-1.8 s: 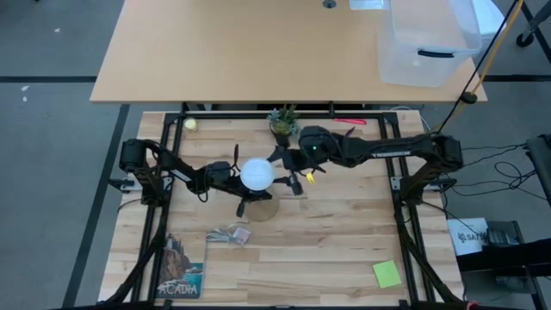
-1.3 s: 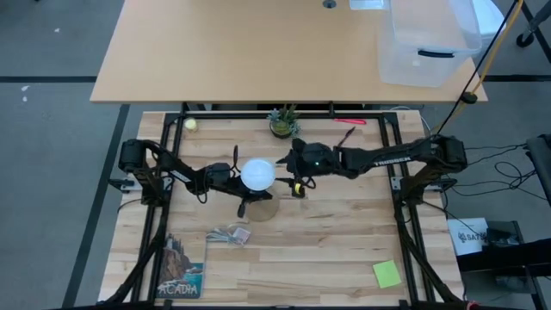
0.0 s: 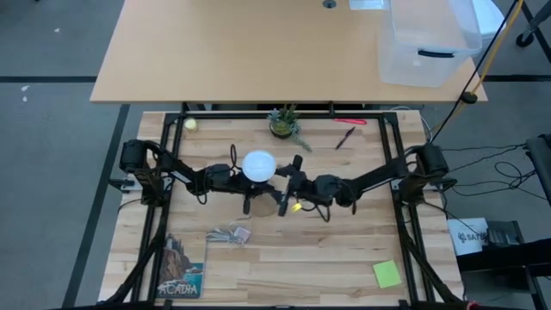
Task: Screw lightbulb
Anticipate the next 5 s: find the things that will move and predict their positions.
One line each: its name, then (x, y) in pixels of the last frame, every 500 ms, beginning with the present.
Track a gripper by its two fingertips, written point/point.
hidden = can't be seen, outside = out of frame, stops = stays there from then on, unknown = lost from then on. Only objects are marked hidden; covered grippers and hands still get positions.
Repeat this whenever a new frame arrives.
robot's left gripper: (272, 187)/(272, 188) (272, 186)/(272, 187) (272, 188)/(272, 189) (271, 196)/(271, 197) (271, 199)/(270, 200) (270, 200)/(270, 201) (271, 199)/(270, 200) (271, 199)/(270, 200) (271, 196)/(271, 197) (272, 191)/(272, 193) (272, 189)/(272, 191)
robot's right gripper: (260, 184)/(266, 169) (253, 176)/(260, 162) (252, 173)/(255, 163) (252, 180)/(252, 169) (257, 182)/(254, 172) (254, 182)/(250, 169) (256, 183)/(252, 165) (263, 179)/(261, 161) (270, 178)/(271, 161) (267, 182)/(274, 166) (250, 186)/(257, 169)

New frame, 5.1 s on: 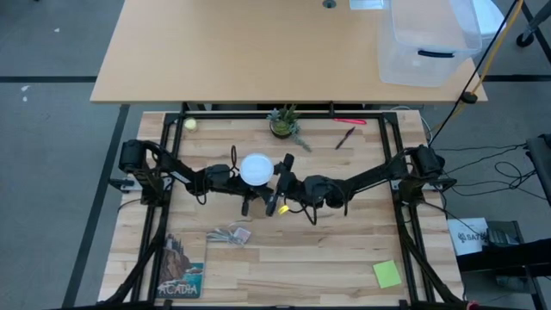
robot's left gripper: (272, 189)/(272, 191) (272, 191)/(272, 192) (271, 197)/(270, 199) (270, 201)/(269, 202) (269, 202)/(269, 203) (269, 201)/(269, 202) (270, 196)/(270, 198) (272, 186)/(272, 187) (272, 180)/(272, 181) (272, 180)/(272, 181) (272, 190)/(272, 191)
robot's right gripper: (249, 184)/(256, 167) (248, 180)/(251, 170) (249, 183)/(249, 174) (255, 184)/(252, 175) (257, 190)/(251, 177) (254, 186)/(250, 166) (259, 181)/(258, 161) (266, 179)/(273, 160) (255, 175)/(265, 159) (245, 168)/(252, 158) (243, 172)/(247, 162)

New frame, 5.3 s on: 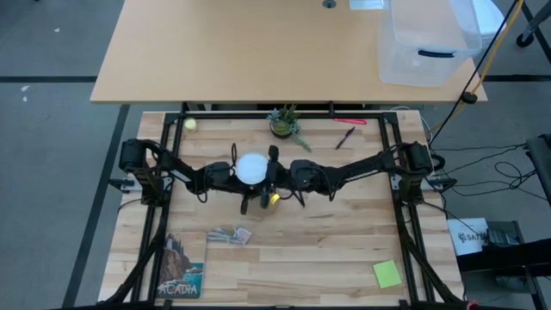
robot's right gripper: (241, 175)/(243, 167) (245, 181)/(245, 173) (252, 185)/(249, 175) (254, 188)/(249, 175) (261, 182)/(256, 164) (271, 179)/(271, 162) (262, 180)/(268, 164) (254, 178)/(259, 165) (253, 177)/(255, 167) (257, 181)/(255, 172) (257, 183)/(254, 173)

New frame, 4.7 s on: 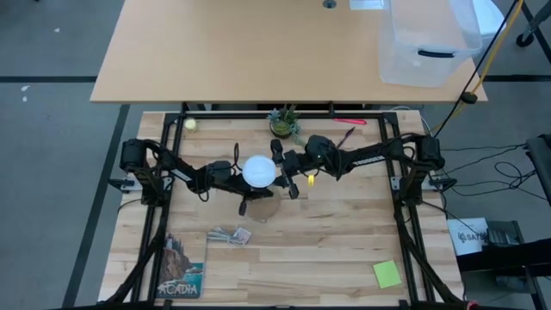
robot's left gripper: (271, 198)/(270, 199) (269, 203)/(269, 204) (267, 208)/(266, 210) (268, 207)/(267, 208) (269, 203)/(268, 204) (272, 190)/(272, 192) (272, 181)/(272, 182) (272, 180)/(272, 181) (272, 191)/(272, 193) (273, 199)/(273, 200) (274, 199)/(273, 200)
robot's right gripper: (259, 181)/(256, 172) (258, 184)/(254, 175) (261, 190)/(255, 181) (259, 193)/(253, 185) (256, 194)/(248, 180) (258, 187)/(253, 170) (254, 173)/(257, 157) (253, 166)/(257, 152) (253, 175)/(253, 162) (256, 180)/(252, 168) (256, 183)/(250, 169)

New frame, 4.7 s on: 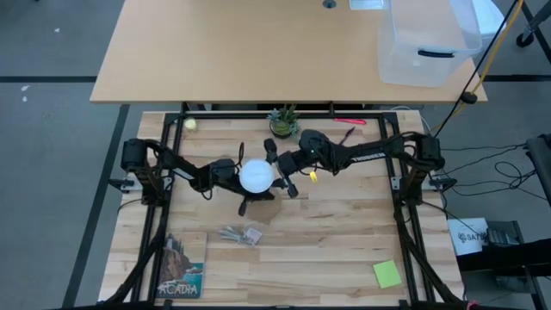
white globe lightbulb: (257, 177) (260, 173) (263, 168) (263, 162) (262, 159) (259, 164) (262, 168) (267, 173) (271, 177) stops
round wooden lamp base with cord: (262, 201) (263, 201) (263, 198) (263, 189) (263, 185) (262, 187) (262, 190) (263, 193) (263, 196) (264, 198) (269, 199)
robot's left gripper: (273, 200)/(273, 201) (274, 198)/(273, 200) (275, 193)/(275, 194) (275, 177)/(276, 178) (275, 178)/(275, 179) (275, 183)/(275, 184) (274, 195)/(274, 196) (275, 196)/(274, 197) (277, 195)/(276, 196) (280, 199)/(280, 200) (281, 201)/(280, 202)
robot's right gripper: (256, 183)/(251, 171) (259, 185)/(251, 167) (268, 182)/(261, 163) (253, 168)/(259, 149) (251, 164)/(257, 149) (251, 170)/(253, 157) (255, 182)/(252, 169) (263, 186)/(257, 176) (266, 191)/(259, 181) (267, 193)/(260, 183) (266, 195)/(256, 180)

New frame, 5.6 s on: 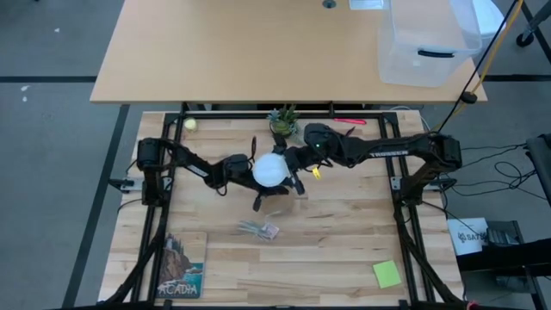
white globe lightbulb: (270, 171) (268, 167) (266, 164) (265, 157) (264, 150) (263, 150) (262, 152) (263, 154) (267, 157) (271, 160) (269, 161)
round wooden lamp base with cord: (275, 197) (273, 193) (271, 189) (269, 186) (266, 183) (266, 183) (265, 183) (266, 184) (268, 189) (270, 193) (269, 194)
robot's left gripper: (287, 192)/(287, 193) (284, 189)/(284, 190) (283, 188)/(283, 189) (283, 184)/(283, 185) (281, 171)/(281, 172) (280, 168)/(280, 169) (281, 172)/(281, 173) (282, 181)/(282, 182) (281, 188)/(281, 189) (279, 190)/(279, 191) (279, 191)/(279, 193)
robot's right gripper: (264, 183)/(258, 165) (264, 175)/(262, 158) (263, 180)/(264, 163) (271, 175)/(278, 159) (270, 166)/(278, 152) (259, 161)/(267, 145) (258, 157)/(263, 146) (262, 162)/(264, 151) (266, 166)/(264, 156) (269, 168)/(266, 157) (267, 171)/(263, 160)

